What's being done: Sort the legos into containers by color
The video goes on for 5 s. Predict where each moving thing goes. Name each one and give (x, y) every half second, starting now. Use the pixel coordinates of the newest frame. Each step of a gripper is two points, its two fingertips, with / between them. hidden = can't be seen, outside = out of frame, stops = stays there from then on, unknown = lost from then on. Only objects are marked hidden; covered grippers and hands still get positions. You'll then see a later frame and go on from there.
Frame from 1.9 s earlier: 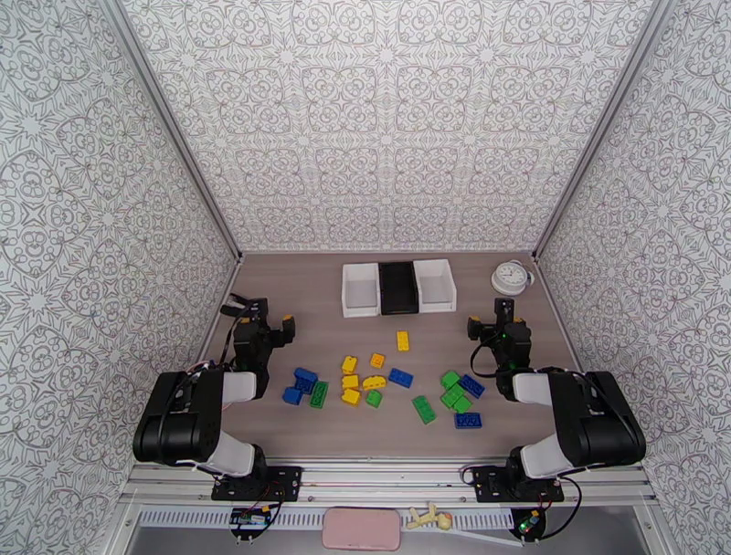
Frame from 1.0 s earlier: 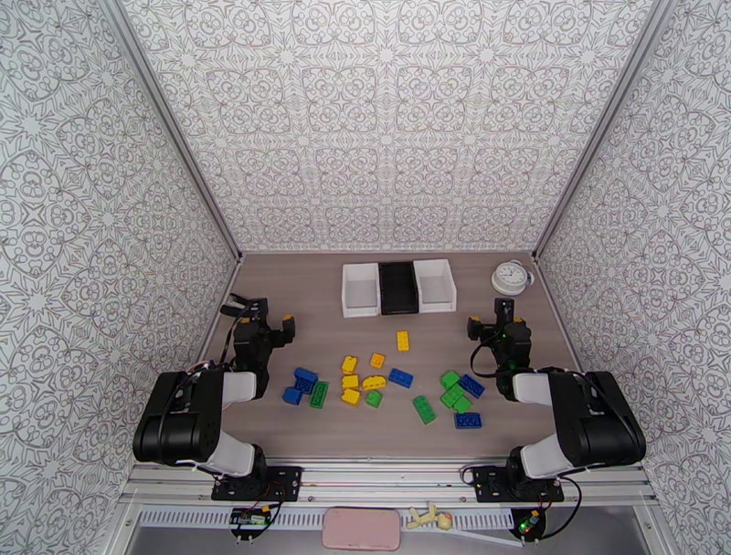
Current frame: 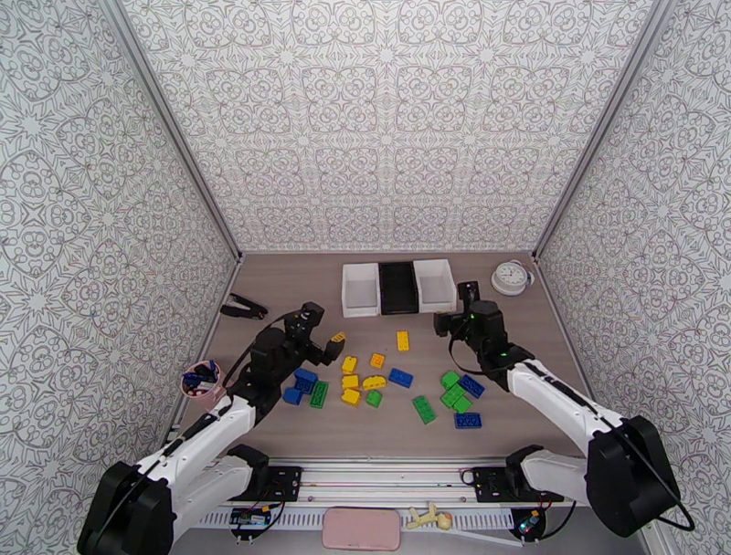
long yellow brick: (403, 340) (403, 340) hidden hidden hidden (424, 273) (428, 286) stops
left gripper: (316, 313)/(343, 335) (340, 335)/(359, 368) (345, 342)/(360, 377) (346, 345)/(360, 380) (348, 336)/(366, 368) (365, 328)/(384, 357) (370, 324)/(391, 351) (361, 319)/(385, 345) (342, 327)/(371, 343) (330, 340)/(360, 348) (335, 350)/(359, 355)
right gripper: (439, 315)/(477, 314) (397, 334)/(425, 332) (393, 341)/(415, 338) (395, 343)/(411, 340) (399, 325)/(413, 323) (414, 285)/(428, 283) (420, 277)/(440, 274) (417, 279)/(445, 276) (410, 290)/(439, 280) (404, 304)/(430, 285) (402, 310)/(426, 287)

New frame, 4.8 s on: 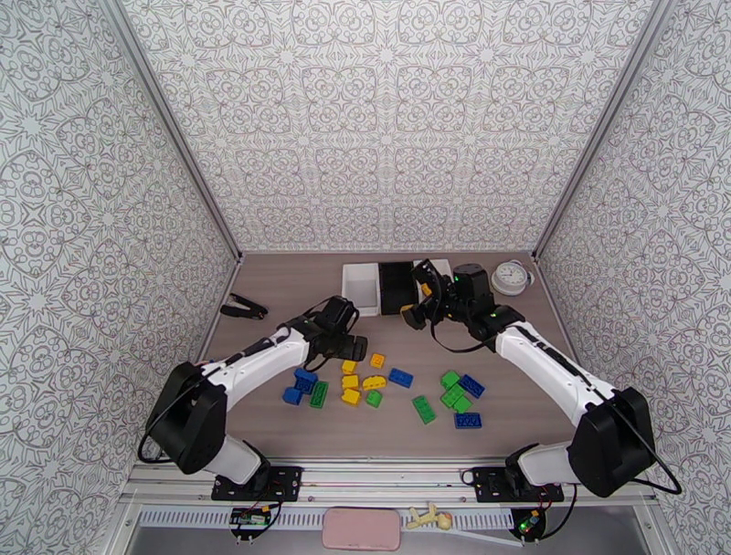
curved yellow brick: (349, 364) (349, 364) (349, 364) (355, 349) (385, 296) (415, 272) (429, 275) (430, 292) hidden hidden hidden
left gripper: (332, 346)/(360, 352) (338, 355)/(359, 359) (343, 362)/(357, 365) (348, 347)/(362, 350) (379, 294)/(392, 298) (408, 271)/(422, 277) (418, 267)/(434, 274) (409, 271)/(433, 281) (376, 301)/(401, 305) (337, 338)/(362, 334) (298, 375)/(322, 363)
right gripper: (402, 309)/(426, 287) (403, 311)/(426, 289) (404, 312)/(427, 290) (411, 311)/(436, 290) (424, 306)/(457, 290) (432, 306)/(467, 293) (434, 309)/(469, 295) (430, 314)/(464, 296) (414, 325)/(441, 301) (395, 337)/(413, 307) (375, 349)/(386, 313)

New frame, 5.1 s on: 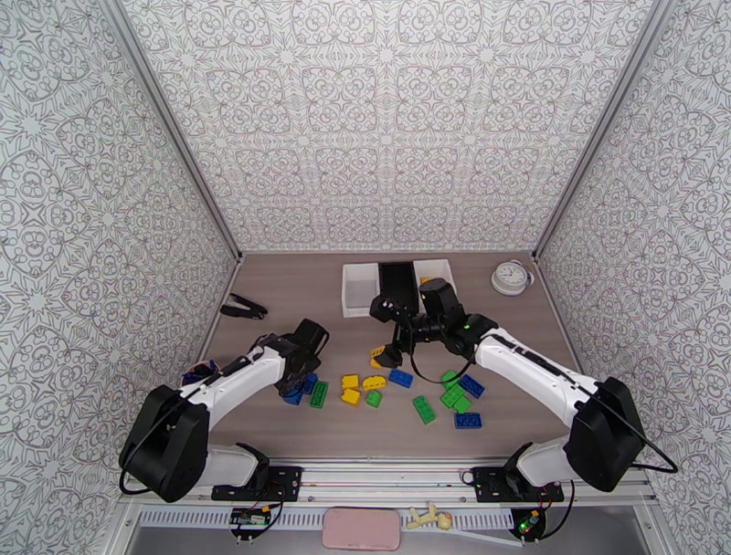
long dark blue brick: (306, 376) (310, 377) (312, 380) (318, 365) (334, 336) (351, 307) (360, 291) (358, 292) stops
left gripper: (290, 383)/(314, 369) (298, 383)/(316, 370) (304, 380)/(314, 372) (310, 364)/(321, 357) (326, 329)/(340, 322) (343, 293)/(359, 287) (345, 274)/(364, 268) (326, 278)/(349, 273) (307, 283)/(334, 278) (299, 287)/(329, 282) (299, 290)/(330, 287)
right gripper: (371, 352)/(380, 314) (369, 352)/(377, 313) (368, 352)/(376, 313) (370, 347)/(380, 311) (380, 337)/(395, 305) (389, 327)/(410, 300) (395, 330)/(417, 307) (395, 353)/(411, 332) (394, 377)/(405, 357) (395, 383)/(403, 367) (397, 379)/(403, 367)

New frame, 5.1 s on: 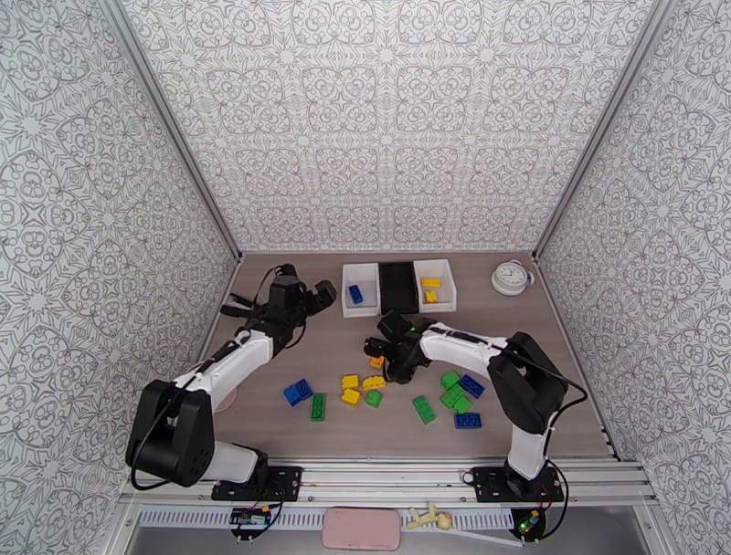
long blue brick: hidden (384, 309) (364, 277) (365, 301) stops
small green brick: (450, 379) (450, 379) (450, 379) (450, 379) (450, 379) (450, 379) (450, 379) (450, 379) hidden hidden (399, 300)
left gripper: (299, 291)/(330, 288) (297, 307)/(336, 308) (304, 312)/(340, 325) (315, 312)/(344, 333) (345, 327)/(365, 358) (361, 340)/(375, 377) (364, 346)/(375, 383) (363, 346)/(375, 384) (362, 345)/(374, 382) (359, 341)/(373, 377) (355, 336)/(373, 370)
right gripper: (397, 378)/(403, 367) (382, 315)/(389, 304) (361, 284)/(370, 274) (355, 291)/(372, 276) (386, 321)/(409, 307) (416, 363)/(440, 345) (433, 387)/(454, 368) (440, 385)/(456, 372) (432, 361)/(445, 352) (415, 329)/(430, 320) (397, 300)/(416, 290)

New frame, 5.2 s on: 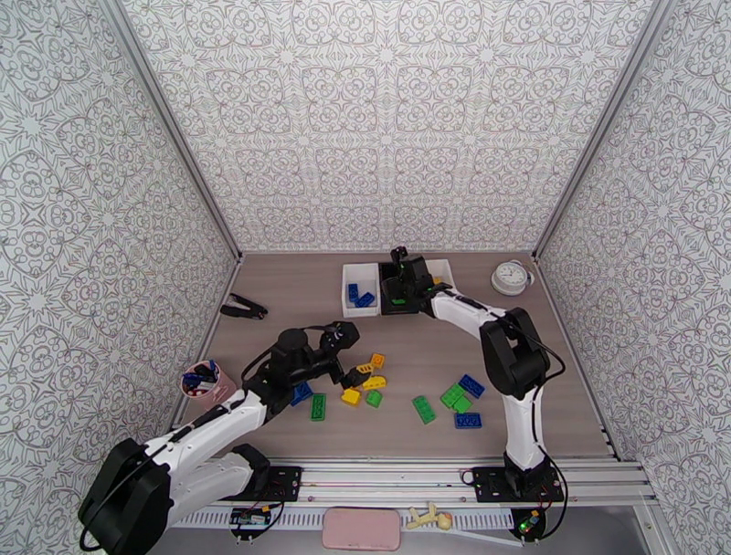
left gripper: (354, 335)/(372, 368) (344, 334)/(360, 369) (335, 327)/(346, 365) (334, 329)/(345, 368) (333, 330)/(345, 369) (333, 330)/(345, 368) (351, 327)/(364, 361) (360, 322)/(376, 354) (361, 321)/(377, 353) (354, 325)/(375, 351) (341, 332)/(371, 348)
right gripper: (389, 288)/(410, 277) (387, 313)/(404, 294) (379, 355)/(386, 327) (374, 368)/(381, 343) (376, 368)/(380, 353) (378, 361)/(383, 347) (397, 299)/(404, 288) (389, 277)/(400, 270) (411, 272)/(423, 265) (418, 274)/(436, 268) (417, 283)/(443, 276)

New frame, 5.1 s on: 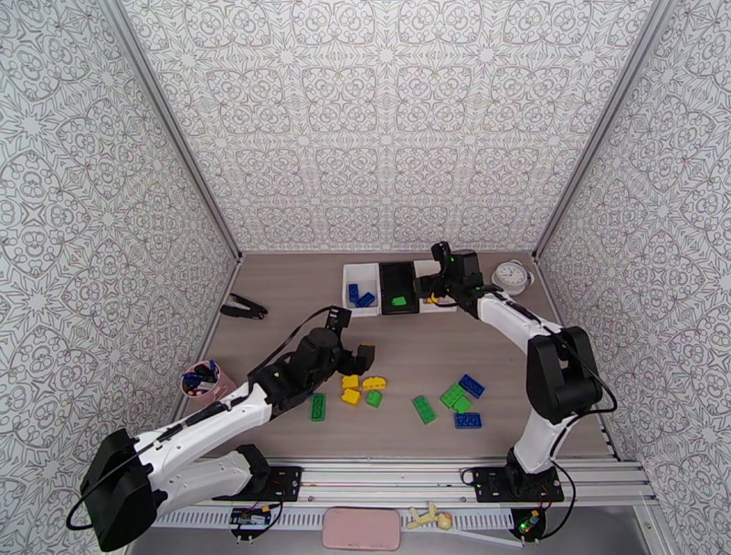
small yellow brick: (351, 381) (351, 381) (351, 381) (360, 368) (383, 336) (405, 304) (425, 274) hidden (436, 280) stops
left gripper: (338, 333)/(370, 347) (338, 352)/(367, 359) (341, 369)/(362, 373) (352, 366)/(368, 370) (375, 334)/(390, 338) (398, 301)/(413, 306) (418, 272)/(432, 277) (420, 265)/(440, 270) (405, 269)/(432, 275) (356, 307)/(384, 308) (298, 354)/(328, 347)
right gripper: (417, 284)/(444, 277) (412, 297)/(438, 280) (412, 301)/(436, 282) (416, 303)/(440, 285) (425, 303)/(453, 290) (433, 304)/(466, 295) (440, 304)/(476, 299) (441, 304)/(477, 299) (442, 305)/(478, 300) (414, 321)/(440, 304) (379, 341)/(392, 310)

